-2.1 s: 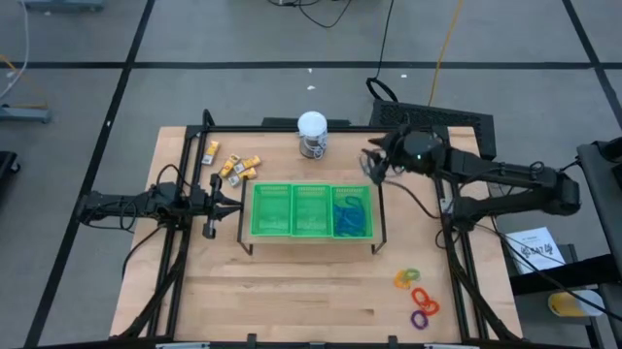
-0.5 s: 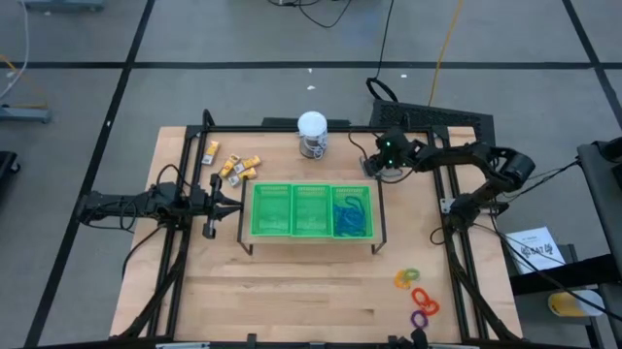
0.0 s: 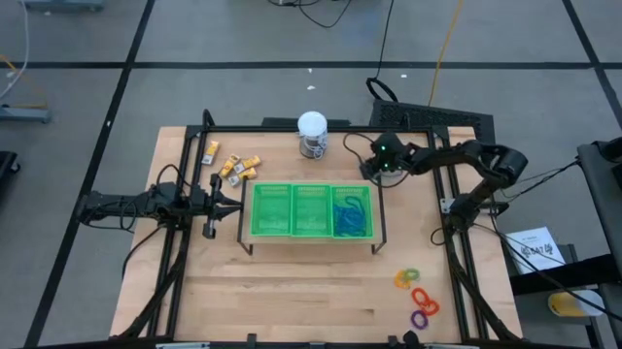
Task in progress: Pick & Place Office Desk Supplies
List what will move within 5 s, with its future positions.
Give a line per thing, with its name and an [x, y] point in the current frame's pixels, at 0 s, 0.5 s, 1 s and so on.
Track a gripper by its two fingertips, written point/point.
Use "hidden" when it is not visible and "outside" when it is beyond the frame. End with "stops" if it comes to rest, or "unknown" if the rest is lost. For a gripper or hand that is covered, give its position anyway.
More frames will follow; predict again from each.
blue rubber band: [365, 166] hidden hidden hidden [365, 151] [365, 142] [357, 158] [351, 189] [352, 214] [352, 220] [351, 220]
robot's right gripper: [364, 163]/[371, 158] [364, 161]/[369, 158] [366, 160]/[366, 159] [365, 157]/[365, 157] [366, 141]/[366, 141] [368, 131]/[368, 131] [360, 149]/[360, 149] [354, 179]/[354, 179] [355, 205]/[355, 205] [355, 209]/[355, 209] [356, 213]/[355, 205]

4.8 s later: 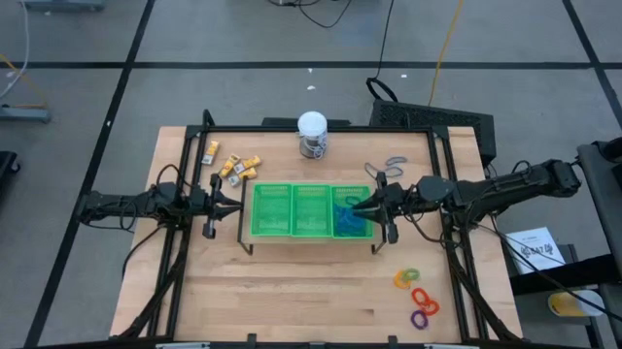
blue rubber band: [392, 172] [392, 172] hidden [392, 172] [392, 172] [392, 172] [392, 172] [392, 172] [391, 171] [389, 168] [381, 156]
robot's right gripper: [355, 211]/[355, 206] [355, 209]/[354, 199] [357, 164]/[361, 156] [372, 142]/[378, 138] [384, 153]/[390, 151] [400, 163]/[407, 162] [401, 170]/[408, 168] [396, 172]/[403, 171] [397, 174]/[399, 173] [396, 164]/[396, 164] [391, 146]/[391, 146]

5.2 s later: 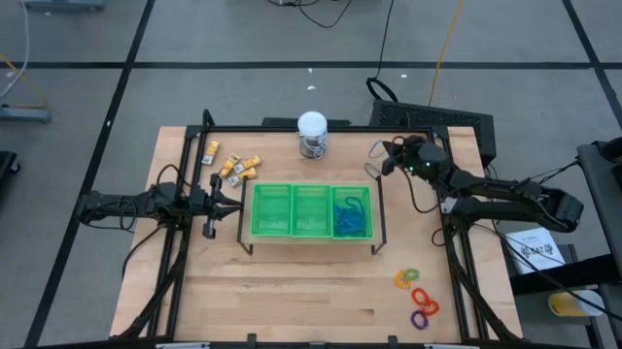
blue rubber band: [377, 149] [369, 155] [365, 177] [360, 200] [357, 214] stops
robot's right gripper: [385, 141]/[385, 141] [375, 141]/[375, 141] [362, 174]/[362, 174] [359, 202]/[359, 202] [359, 204]/[358, 199] [359, 207]/[358, 198] [360, 205]/[357, 199] [359, 207]/[358, 198] [367, 164]/[372, 157] [386, 155]/[392, 152] [396, 157]/[402, 155]

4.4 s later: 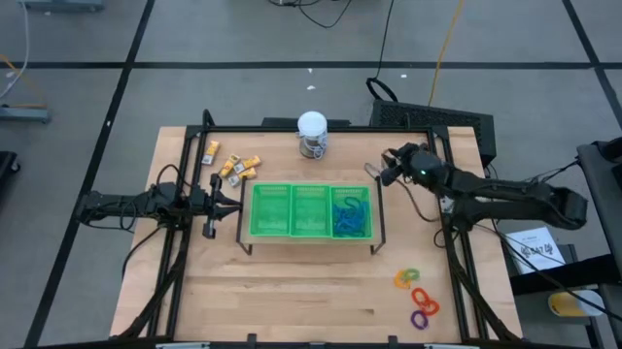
blue rubber band: hidden hidden hidden hidden hidden hidden [389, 159] [382, 153] [374, 148] [367, 152] [365, 177]
robot's right gripper: [384, 152]/[390, 149] [393, 157]/[399, 154] [401, 157]/[407, 155] [400, 157]/[407, 155] [399, 160]/[404, 159] [399, 161]/[399, 160] [394, 155]/[394, 155] [384, 147]/[384, 147] [377, 139]/[377, 139] [373, 138]/[373, 138] [366, 162]/[366, 162]

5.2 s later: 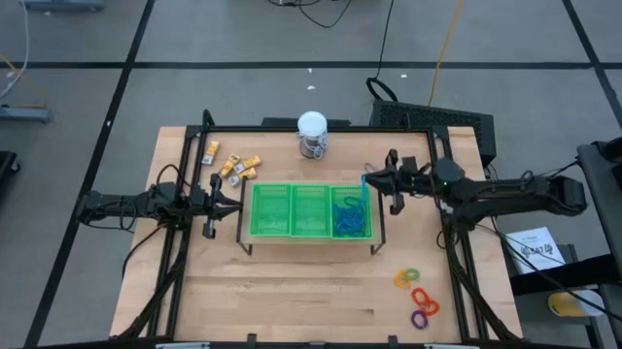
blue rubber band: [364, 187] [353, 210] [344, 226] [343, 221] [348, 220] [351, 218] [352, 217] [352, 216] stops
robot's right gripper: [365, 174]/[365, 174] [356, 200]/[356, 200] [346, 212]/[346, 212] [346, 208]/[346, 208] [348, 208]/[348, 207] [356, 206]/[355, 202] stops

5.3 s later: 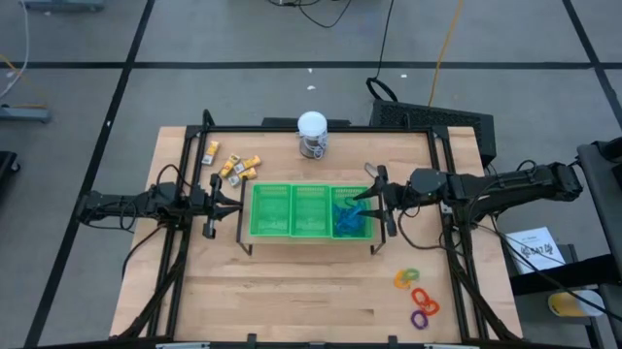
robot's right gripper: [357, 210]/[355, 197] [355, 197]/[356, 188] [355, 208]/[355, 198] [372, 174]/[376, 165] [385, 164]/[392, 157] [387, 166]/[394, 160] [384, 170]/[390, 166] [380, 169]/[386, 166] [374, 172]/[380, 169] [377, 172]/[380, 171] [380, 170]/[380, 170]

